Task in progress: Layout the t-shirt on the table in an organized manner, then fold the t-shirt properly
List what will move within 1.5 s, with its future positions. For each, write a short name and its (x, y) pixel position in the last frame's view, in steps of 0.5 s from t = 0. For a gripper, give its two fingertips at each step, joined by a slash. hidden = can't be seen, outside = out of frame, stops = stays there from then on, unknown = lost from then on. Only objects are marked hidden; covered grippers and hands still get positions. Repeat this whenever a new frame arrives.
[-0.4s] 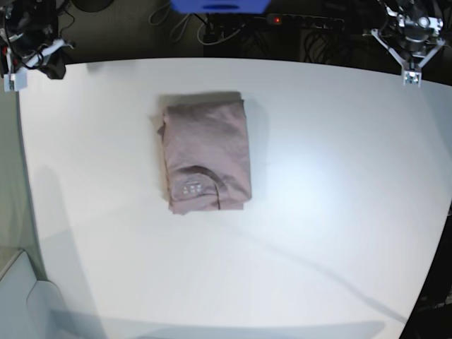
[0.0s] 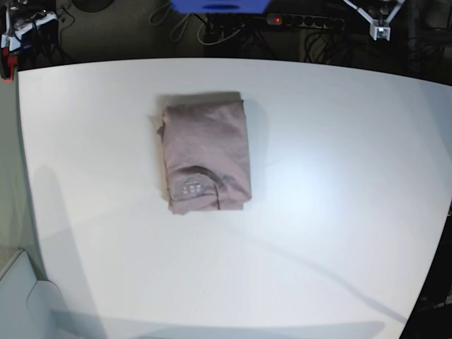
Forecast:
robot's left gripper: (359, 12)/(359, 12) outside outside (259, 1)/(259, 1)
robot's right gripper: (49, 32)/(49, 32) (93, 7)/(92, 7) outside outside

